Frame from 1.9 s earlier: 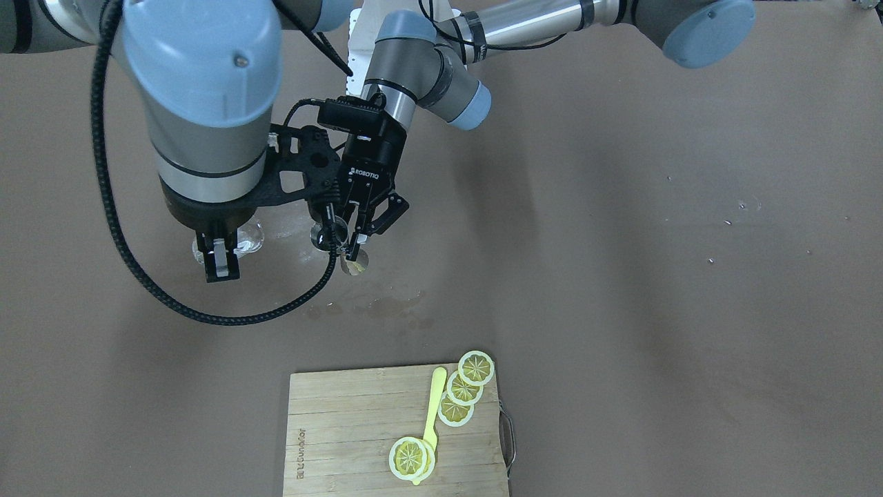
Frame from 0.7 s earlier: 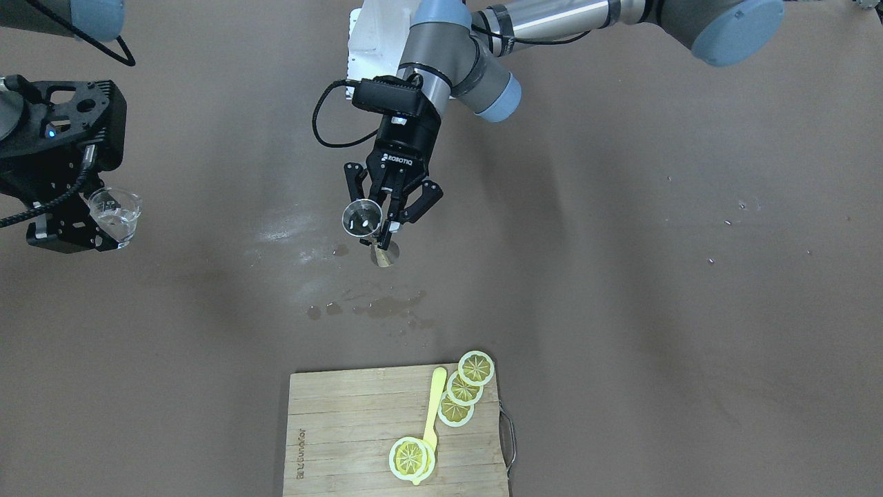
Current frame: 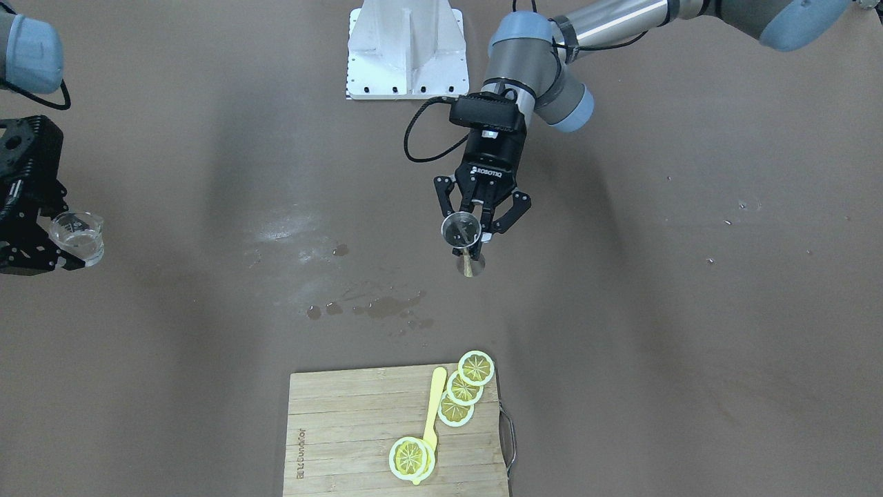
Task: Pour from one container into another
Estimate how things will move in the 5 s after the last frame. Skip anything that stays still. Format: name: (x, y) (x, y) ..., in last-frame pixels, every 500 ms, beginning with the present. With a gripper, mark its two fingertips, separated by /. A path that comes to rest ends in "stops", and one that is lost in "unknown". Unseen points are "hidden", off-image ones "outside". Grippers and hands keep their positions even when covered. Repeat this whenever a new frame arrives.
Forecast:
small clear glass cup: (77, 239) (45, 250) (36, 257) (30, 263) (28, 272) (48, 301) (66, 319) (78, 324) (85, 325) (91, 327) (98, 327)
steel jigger: (465, 243) (573, 239) (627, 227) (675, 214) (716, 203) (714, 204) (709, 206) (699, 209) (686, 213) (673, 217) (666, 219)
robot's left gripper: (472, 262)/(458, 259) (572, 258)/(558, 254) (660, 243)/(646, 240) (704, 225)/(691, 223) (718, 217)/(705, 215) (714, 214)/(702, 213) (712, 217)/(700, 217) (699, 218)/(688, 218) (682, 223)/(672, 224) (673, 228)/(662, 229) (669, 230)/(658, 231)
robot's right gripper: (90, 232)/(86, 263) (59, 243)/(53, 274) (52, 249)/(48, 278) (43, 253)/(39, 278) (42, 267)/(37, 291) (61, 302)/(57, 327) (83, 315)/(79, 340) (93, 316)/(86, 342) (101, 320)/(92, 346) (109, 321)/(97, 346) (116, 321)/(102, 345)

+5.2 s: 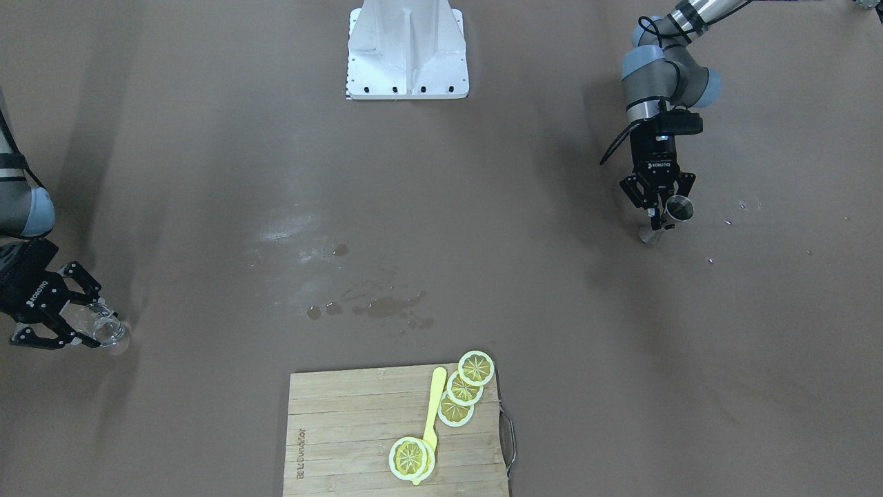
robot's left gripper: (669, 230)/(658, 231) (667, 230)/(656, 230) (665, 227)/(647, 228) (672, 221)/(635, 223) (689, 203)/(643, 206) (711, 180)/(662, 183) (732, 181)/(682, 188) (778, 206)/(722, 213) (841, 231)/(785, 232) outside/(839, 229) outside/(870, 192)
robot's right gripper: (118, 319)/(103, 344) (119, 317)/(104, 341) (125, 314)/(109, 338) (129, 307)/(107, 342) (131, 300)/(102, 346) (138, 297)/(109, 345) (143, 310)/(107, 361) (82, 377)/(17, 431) (1, 415)/outside outside outside

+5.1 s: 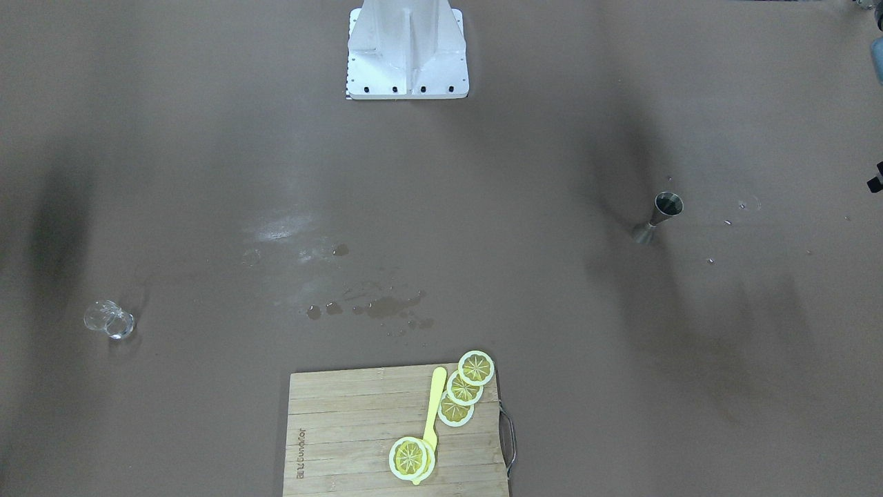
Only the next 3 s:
robot's left gripper: outside/(871, 188) outside/(875, 174) outside/(878, 168) outside/(878, 147) outside stops

